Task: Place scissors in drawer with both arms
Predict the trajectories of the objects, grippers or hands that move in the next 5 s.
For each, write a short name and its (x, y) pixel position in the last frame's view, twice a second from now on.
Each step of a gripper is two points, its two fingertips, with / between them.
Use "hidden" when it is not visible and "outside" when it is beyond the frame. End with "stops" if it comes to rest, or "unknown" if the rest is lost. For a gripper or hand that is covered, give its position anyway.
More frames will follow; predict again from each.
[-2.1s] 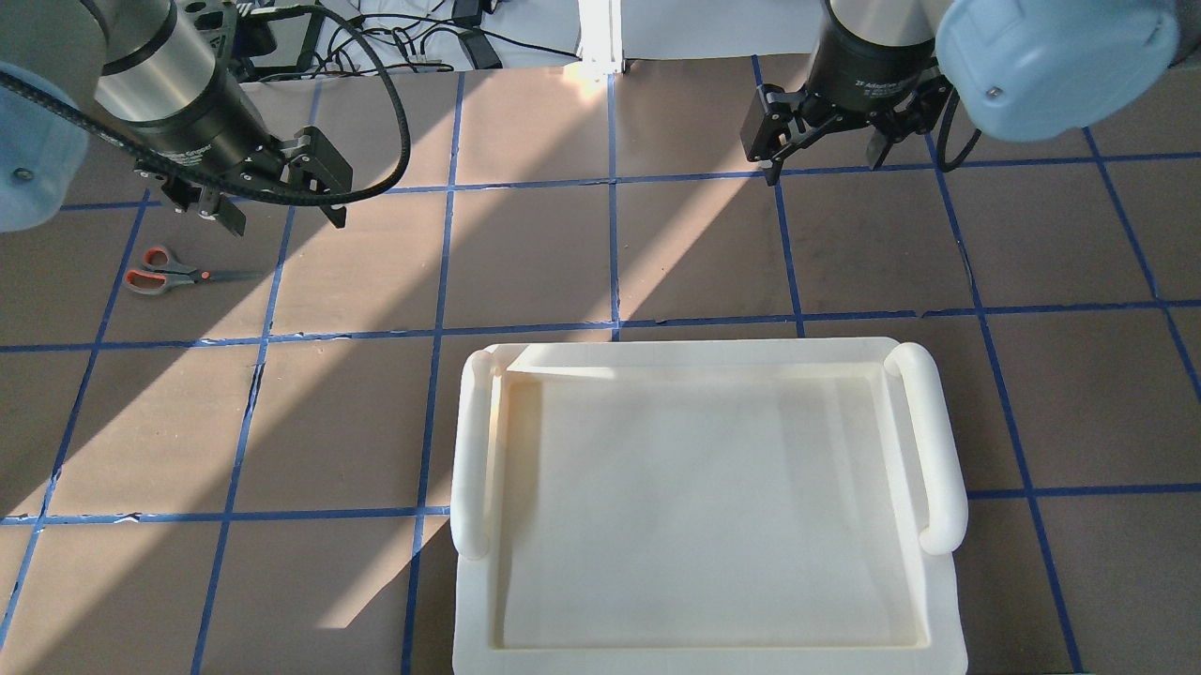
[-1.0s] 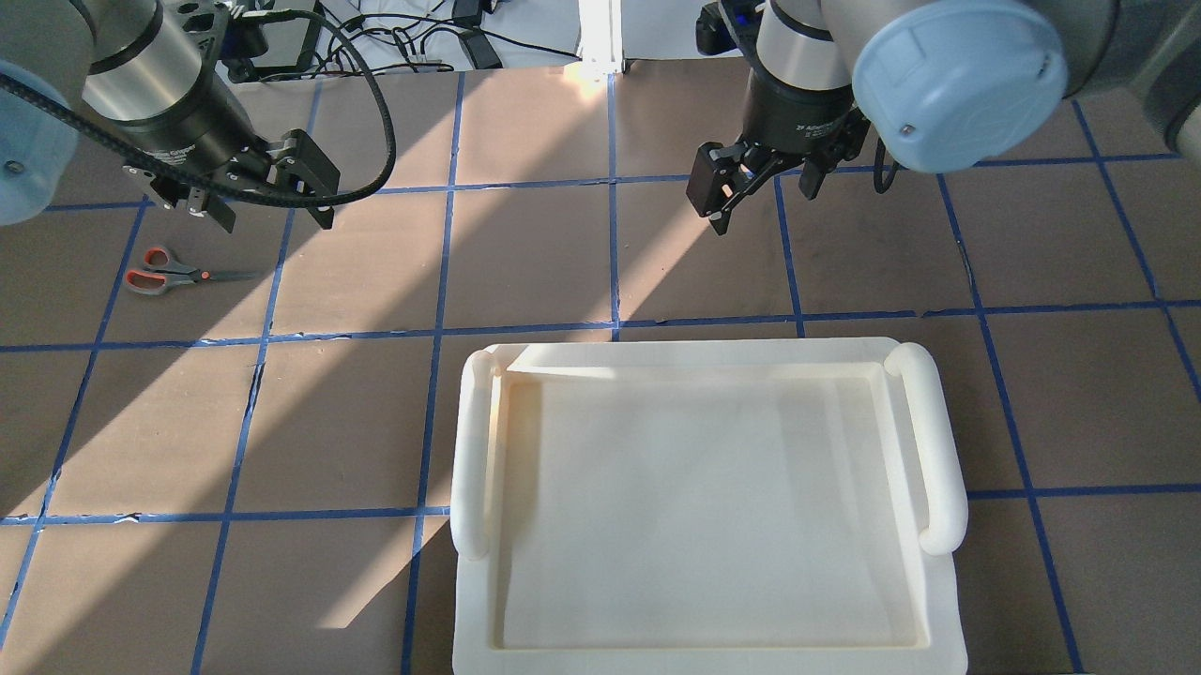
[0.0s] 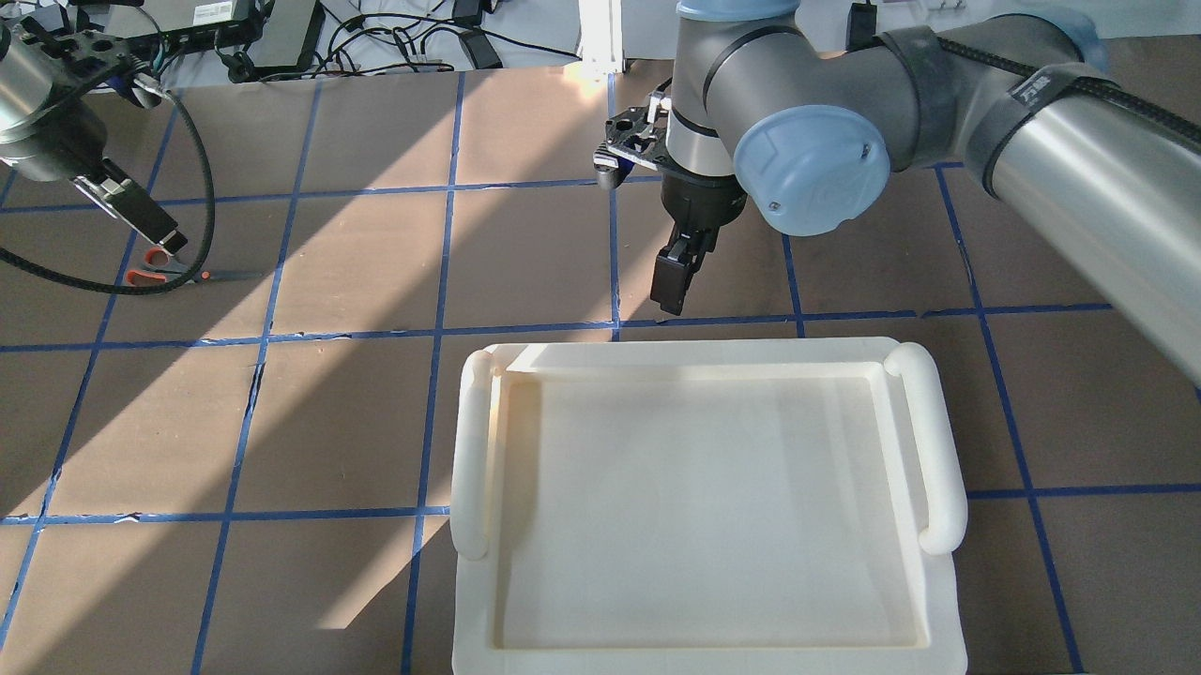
orange-handled scissors: (182, 274) (182, 274) (182, 274) (182, 274) (182, 274) (182, 274) (182, 274) (182, 274) (179, 267) (171, 252) (177, 243)
robot's left gripper: (131, 207)/(183, 248) (120, 210)/(147, 263) (139, 224)/(149, 279) (157, 237)/(159, 291) (172, 244)/(169, 296) (183, 247)/(178, 297) (193, 257)/(187, 303) (195, 268)/(191, 293) (194, 266)/(190, 287) (184, 245)/(180, 264) (186, 238)/(182, 256)
robot's right gripper: (673, 309)/(705, 251) (686, 334)/(691, 272) (694, 353)/(679, 294) (683, 364)/(667, 306) (682, 367)/(666, 311) (679, 372)/(664, 316) (678, 371)/(664, 316) (676, 365)/(661, 310) (671, 354)/(656, 298) (670, 346)/(655, 290) (669, 338)/(654, 281)

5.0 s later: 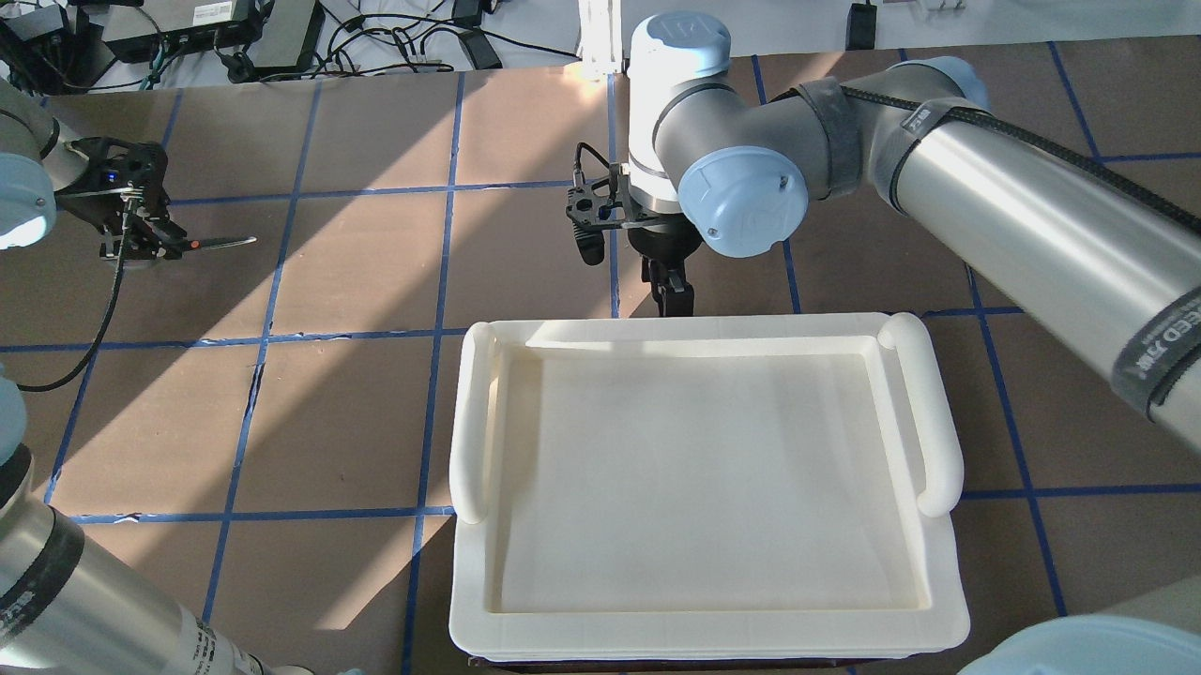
orange-handled scissors: (176, 244) (182, 236) (180, 234) (180, 234) (183, 234) (187, 234) (191, 234) (194, 234) (198, 234) (223, 227) (260, 217)
wooden drawer with white handle: hidden (671, 395) (668, 378) (664, 363) (666, 343) (667, 328) stops
robot's left gripper: (186, 238)/(182, 256) (193, 229)/(188, 247) (189, 228)/(184, 246) (190, 229)/(185, 248) (193, 230)/(188, 248) (199, 229)/(194, 248) (202, 229)/(197, 248) (203, 230)/(199, 249) (206, 230)/(201, 248) (223, 225)/(218, 244) (278, 208)/(273, 227)
robot's right gripper: (669, 338)/(654, 282) (672, 310)/(658, 253) (667, 297)/(653, 242) (662, 284)/(649, 230) (666, 266)/(653, 211) (665, 252)/(653, 198) (663, 247)/(652, 193) (665, 245)/(654, 191) (662, 234)/(651, 179) (686, 230)/(675, 173) (790, 204)/(788, 141)

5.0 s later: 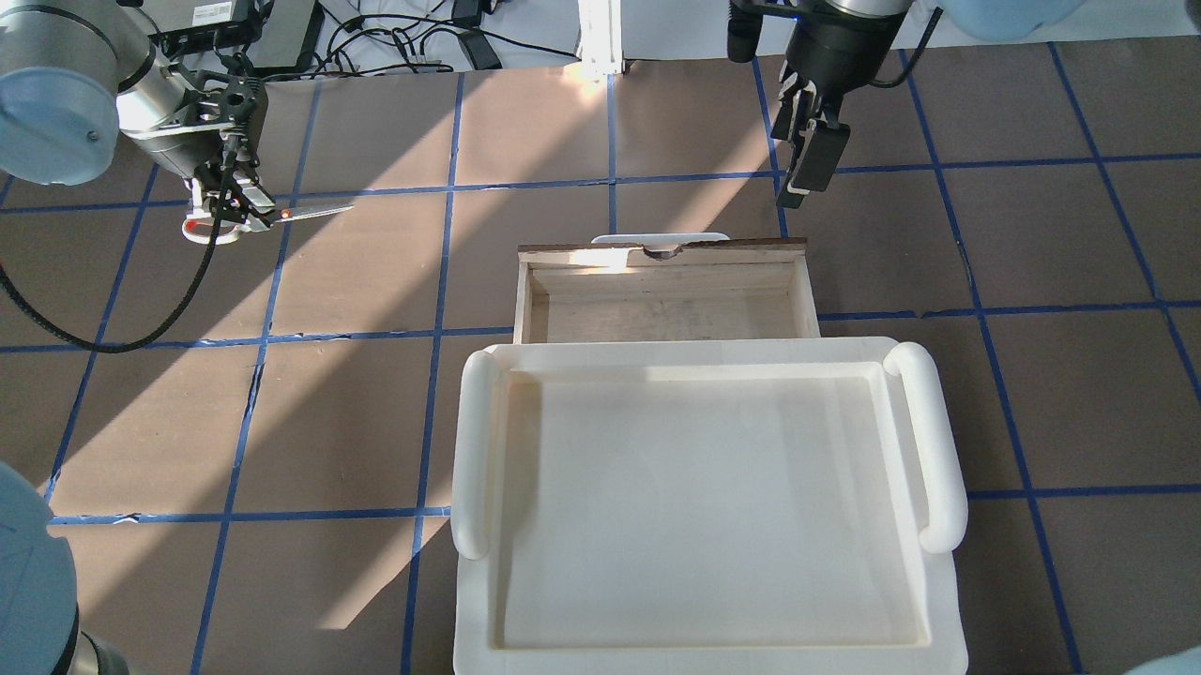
orange-handled scissors: (257, 217) (361, 215) (466, 231) (547, 278) (588, 306) (608, 313) (616, 322) (631, 334) stops
robot's left gripper: (276, 208)/(271, 228) (360, 195)/(357, 216) (482, 220)/(481, 243) (560, 269)/(560, 292) (601, 300)/(600, 323) (618, 307)/(617, 330) (622, 317)/(621, 339) (630, 317)/(633, 350) (623, 288)/(636, 340) (540, 219)/(603, 264) (356, 190)/(446, 198)
robot's right gripper: (788, 203)/(785, 141) (831, 205)/(862, 147) (822, 189)/(886, 144) (823, 169)/(907, 138) (817, 159)/(908, 139) (817, 161)/(909, 143) (819, 161)/(911, 144) (834, 161)/(930, 144) stops

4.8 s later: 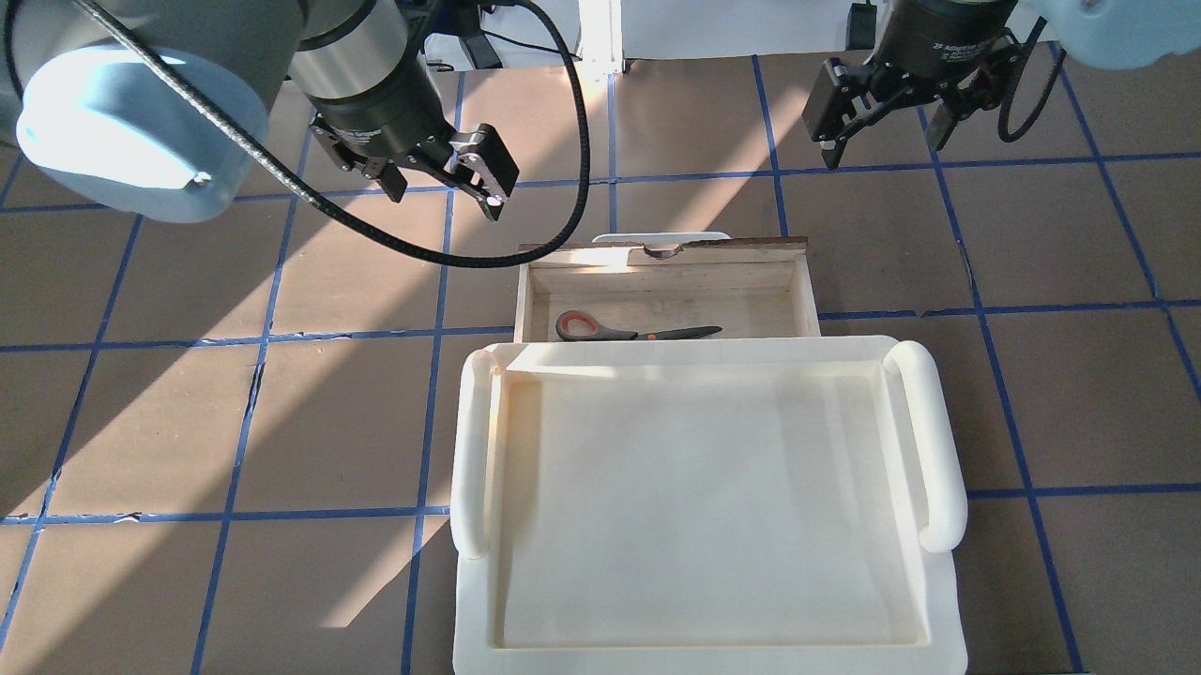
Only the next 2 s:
robot's left gripper: (407, 197)/(495, 214) (277, 180)/(368, 175) (213, 191)/(306, 181) (222, 204)/(316, 197) (230, 203)/(323, 197)

